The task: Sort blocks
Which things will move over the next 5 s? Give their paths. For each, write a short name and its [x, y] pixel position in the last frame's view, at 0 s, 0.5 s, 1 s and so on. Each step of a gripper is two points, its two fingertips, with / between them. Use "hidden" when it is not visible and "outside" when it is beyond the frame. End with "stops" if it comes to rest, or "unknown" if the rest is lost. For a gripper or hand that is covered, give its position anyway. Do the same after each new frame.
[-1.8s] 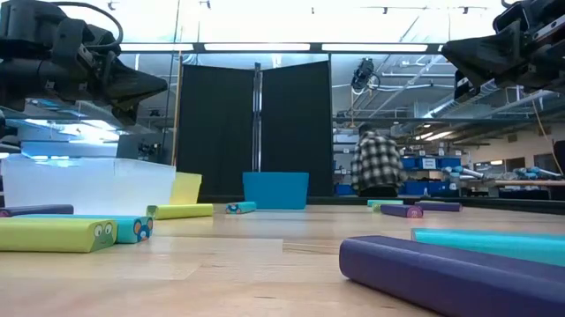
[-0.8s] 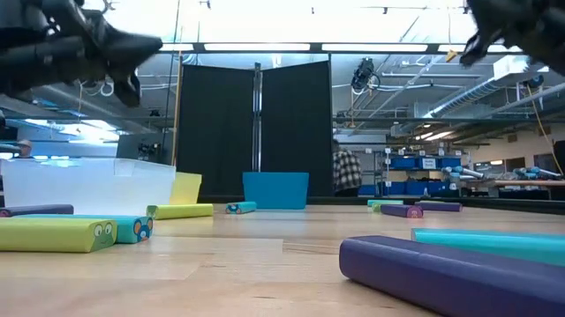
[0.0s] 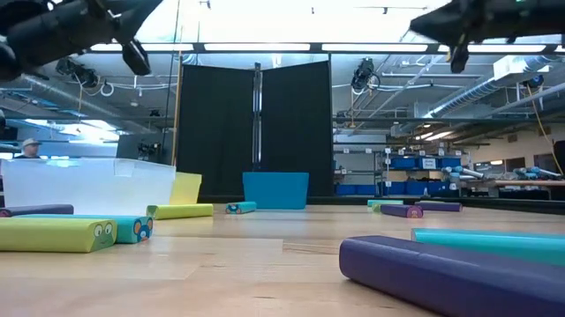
purple block: [402, 210] [402, 210] [402, 210] [402, 210] [402, 210] [402, 210] [402, 210] [404, 210] [410, 210] [386, 183] [342, 138]
robot's left gripper: outside [198, 49]/[198, 46] stops
robot's right gripper: [407, 26]/[406, 31] [387, 117]/[388, 120] [385, 154]/[386, 155] [372, 160]/[379, 165] [388, 183]/[404, 188] [369, 173]/[384, 179] [381, 195]/[406, 200] [384, 223]/[413, 223] [396, 224]/[408, 224] [377, 179]/[387, 182] [298, 100]/[305, 107]

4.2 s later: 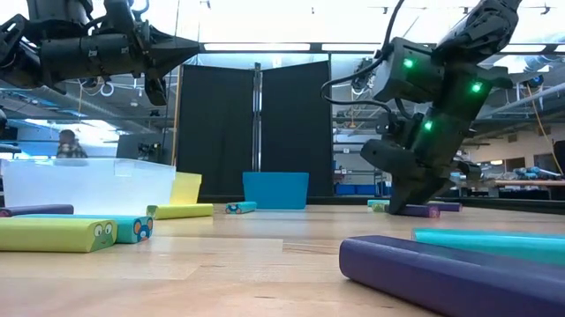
purple block: [412, 210] [368, 165] [325, 120] [300, 123] hidden hidden hidden hidden hidden hidden hidden
robot's left gripper: [201, 47]/[200, 44] [201, 47]/[200, 44] [200, 42]/[199, 39] [200, 43]/[200, 40] [200, 45]/[200, 42] [203, 56]/[203, 53] [218, 44]/[219, 32] [258, 128]/[266, 123] [235, 180]/[248, 181] [208, 184]/[224, 190] [197, 194]/[212, 200]
robot's right gripper: [395, 219]/[407, 219] [335, 133]/[343, 139] [296, 98]/[302, 104] [297, 106]/[303, 111] [262, 142]/[270, 148] [271, 100]/[281, 110] [321, 91]/[332, 99] [323, 99]/[332, 106] [321, 98]/[328, 105] stops

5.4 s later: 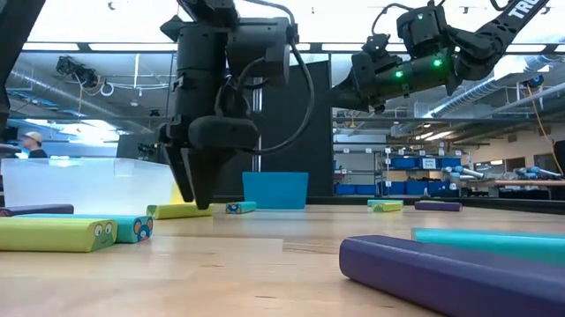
yellow-green block: [180, 211] [180, 211] [183, 211] [243, 172] [215, 114] [191, 147] hidden hidden hidden hidden hidden
robot's left gripper: [189, 205]/[203, 213] [185, 217]/[198, 225] [195, 219]/[199, 222] [255, 168]/[260, 169] [216, 117]/[222, 118] [192, 148]/[197, 149] [164, 158]/[176, 163] [163, 95]/[181, 94] [152, 92]/[169, 87] [159, 90]/[173, 85] [162, 90]/[174, 86]
robot's right gripper: [321, 98]/[328, 104] [322, 99]/[328, 104] [322, 99]/[328, 104] [322, 99]/[329, 105] [322, 99]/[328, 104] [318, 94]/[324, 101] [317, 92]/[323, 100] [282, 88]/[291, 97] [238, 136]/[258, 141] [209, 167]/[238, 175] [181, 124]/[209, 143]

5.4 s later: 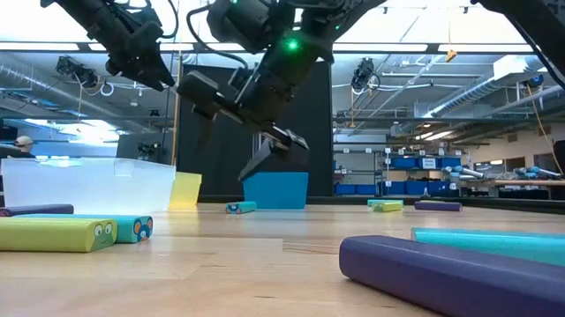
teal block: [241, 208] [241, 208] [241, 208] [244, 208] [247, 208] [249, 205] [243, 194] [174, 99] [159, 89] [124, 93] [90, 108]
robot's left gripper: [164, 90]/[174, 85] [164, 89]/[174, 84] [164, 89]/[174, 84] [164, 89]/[174, 84] [164, 88]/[175, 84] [164, 88]/[175, 84] [165, 88]/[175, 84] [166, 86]/[177, 82] [170, 83]/[181, 77] [174, 78]/[185, 71] [173, 79]/[185, 72]
robot's right gripper: [195, 158]/[239, 181] [219, 172]/[257, 188] [215, 196]/[256, 211] [225, 206]/[258, 217] [238, 213]/[257, 218] [242, 214]/[256, 217] [233, 192]/[247, 196] [167, 96]/[178, 106] [153, 77]/[165, 88] [120, 78]/[131, 90] [84, 106]/[103, 121]

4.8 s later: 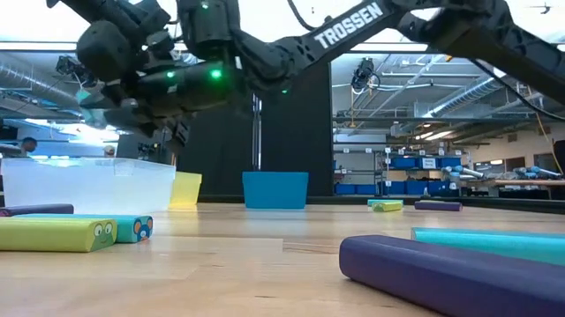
robot's left gripper: [174, 78]/[185, 71] [171, 82]/[182, 75] [171, 78]/[182, 70] [190, 90]/[194, 77] [201, 75]/[196, 56] [89, 82]/[63, 44] outside outside outside outside outside
robot's right gripper: [85, 99]/[98, 111] [78, 95]/[107, 120] [141, 52]/[166, 69] [279, 57]/[294, 76] [314, 46]/[325, 66] [316, 54]/[327, 72] [314, 52]/[324, 71] [314, 49]/[324, 69] stops

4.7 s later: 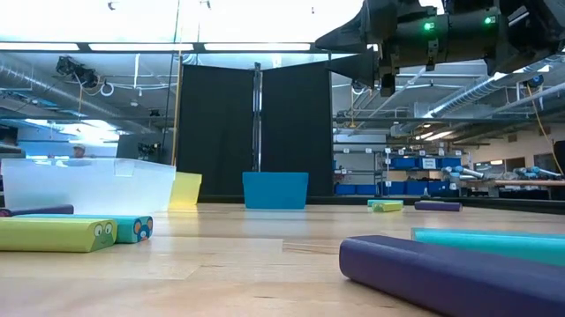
yellow-green block: hidden hidden [127, 3] [162, 63] [174, 127] [171, 158] hidden hidden hidden hidden hidden
robot's left gripper: outside outside outside [161, 72]/[168, 74] [177, 127]/[183, 127] [168, 151]/[180, 152] [190, 128]/[204, 125] [218, 78]/[227, 69] [229, 69]/[235, 59] stops
robot's right gripper: [314, 45]/[323, 66] [314, 45]/[323, 66] [314, 44]/[323, 63] [313, 49]/[323, 66] [311, 53]/[321, 70] [312, 48]/[321, 68] [315, 45]/[324, 64] [340, 67]/[349, 80] [380, 116]/[390, 120] [402, 144]/[414, 145] [417, 170]/[429, 171]

